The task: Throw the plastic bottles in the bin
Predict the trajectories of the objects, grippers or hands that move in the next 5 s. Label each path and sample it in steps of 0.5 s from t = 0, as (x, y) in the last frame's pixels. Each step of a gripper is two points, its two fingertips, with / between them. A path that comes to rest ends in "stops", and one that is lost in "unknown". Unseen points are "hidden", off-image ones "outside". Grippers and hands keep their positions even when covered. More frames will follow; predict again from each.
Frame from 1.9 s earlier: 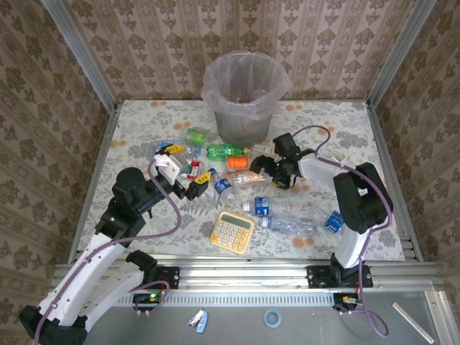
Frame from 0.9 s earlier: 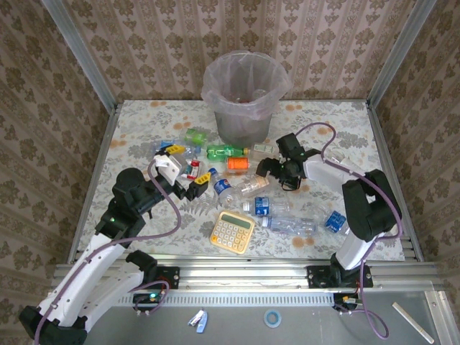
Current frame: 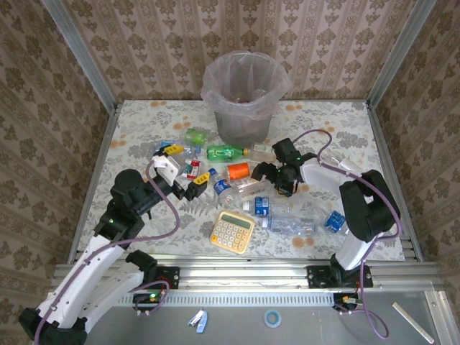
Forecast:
clear bottle with peach label: (252, 186) (252, 183) (258, 185) (270, 190) (273, 190) (278, 188) (282, 183) (291, 169) (311, 142) (343, 97) (337, 52)
blue-label bottle with white cap: (267, 206) (267, 206) (270, 209) (274, 215) (275, 216) (275, 216) (275, 213) (275, 209) (275, 207) (275, 208) (275, 212)
clear bluish water bottle: (290, 226) (290, 226) (290, 228) (291, 235) stops
robot's right gripper: (256, 179)/(276, 190) (252, 173)/(271, 185) (258, 174)/(276, 183) (266, 178)/(286, 187) (269, 181)/(285, 188) (274, 178)/(288, 184) (283, 167)/(296, 174) (294, 150)/(307, 157) (312, 124)/(326, 131) (347, 79)/(361, 87) (346, 36)/(358, 45)

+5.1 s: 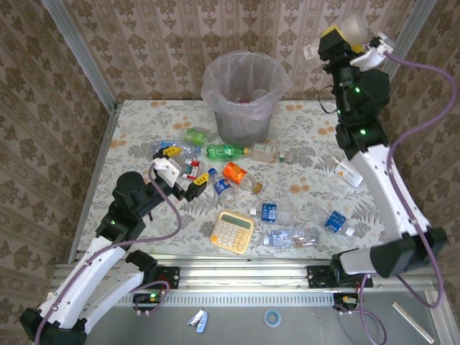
clear bottle with peach label: (335, 40) (261, 65) (183, 92) (150, 96) (139, 101) (136, 104) (136, 106) (135, 108) (134, 110) (130, 117) (130, 116)
robot's left gripper: (182, 150)/(206, 172) (183, 151)/(206, 172) (184, 151)/(207, 173) (172, 135)/(199, 150) (125, 120)/(153, 118) (119, 115)/(141, 107) (120, 110)/(136, 97) (123, 113)/(135, 97) (125, 120)/(134, 103) (124, 127)/(133, 111) (125, 134)/(133, 126)
robot's right gripper: (335, 27)/(347, 36) (264, 36)/(285, 47) (288, 34)/(313, 43) (291, 85)/(316, 90) (296, 116)/(321, 118) (289, 126)/(313, 128) (282, 132)/(305, 133) (279, 131)/(302, 133) (279, 134)/(302, 133) (278, 137)/(300, 136) (277, 138)/(299, 136)

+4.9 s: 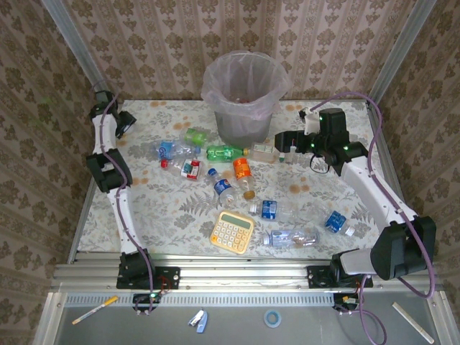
clear bottle with peach label: (128, 125) (137, 81) (171, 38) (233, 71) (247, 99) stops
square clear bottle with white cap: (269, 154) (269, 154) (269, 154) (269, 155) (270, 157) (269, 157) (269, 157) (269, 157) (271, 158) (275, 161) (288, 145)
robot's left gripper: (124, 132)/(132, 123) (138, 122)/(150, 117) (171, 49)/(184, 49) (229, 63)/(249, 63) (172, 46)/(200, 54) (168, 115)/(193, 123) (155, 147)/(182, 155) (149, 159)/(177, 167) (146, 162)/(173, 169) stops
robot's right gripper: (277, 138)/(299, 136) (282, 137)/(304, 134) (292, 139)/(317, 136) (298, 144)/(324, 142) (306, 152)/(331, 158) (285, 178)/(309, 182) (273, 161)/(292, 174) (270, 148)/(285, 166) (267, 146)/(281, 164) (268, 151)/(281, 164) (278, 162)/(290, 171)

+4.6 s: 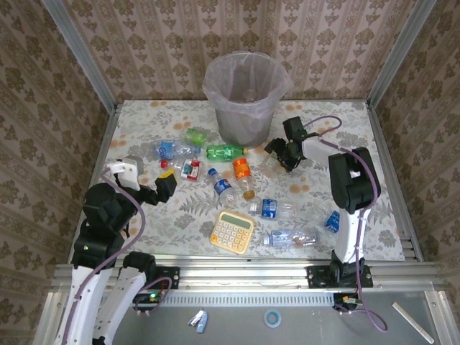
square clear bottle with white cap: (275, 162) (292, 141) (308, 121) (325, 100) (344, 76) (314, 60) (256, 60) (242, 101) (248, 102) stops
robot's right gripper: (269, 152)/(282, 165) (281, 161)/(294, 170) (294, 136)/(308, 142) (314, 98)/(329, 100) (338, 75)/(354, 73) (314, 41)/(330, 42) (248, 58)/(268, 64) (271, 62)/(295, 64) (273, 155)/(297, 156) (269, 203)/(293, 192) (270, 214)/(289, 197)

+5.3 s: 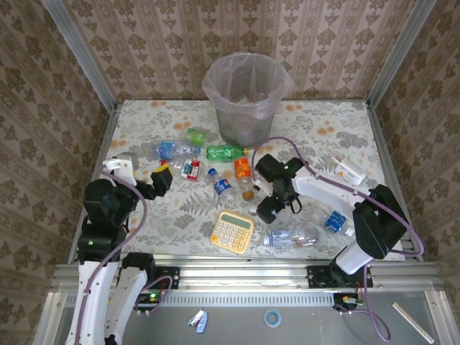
blue-label bottle with white cap: (274, 211) (275, 211) (280, 208) (282, 200) (284, 188) (287, 169) (294, 154) (303, 142) (325, 130) (347, 114) (369, 97)
robot's right gripper: (268, 217)/(285, 199) (269, 216)/(286, 200) (273, 209)/(290, 198) (276, 201)/(290, 195) (278, 190)/(291, 185) (280, 172)/(293, 167) (286, 156)/(300, 151) (293, 145)/(309, 141) (312, 132)/(329, 128) (331, 111)/(350, 108) (360, 94)/(379, 93)

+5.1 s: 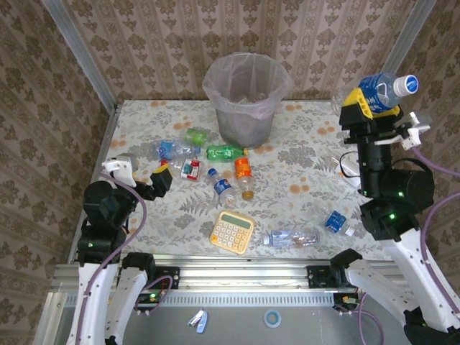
blue-label bottle with white cap: (374, 93) (315, 91) (257, 88) (250, 92) (243, 96) stops
robot's right gripper: (359, 89)/(378, 88) (320, 55)/(338, 56) (261, 56)/(286, 59) (281, 50)/(307, 54) (279, 72)/(305, 76) (282, 81)/(308, 86) (290, 98)/(317, 103) (301, 128)/(328, 134) (321, 150)/(348, 161) (337, 168)/(363, 182) (343, 167)/(370, 178)

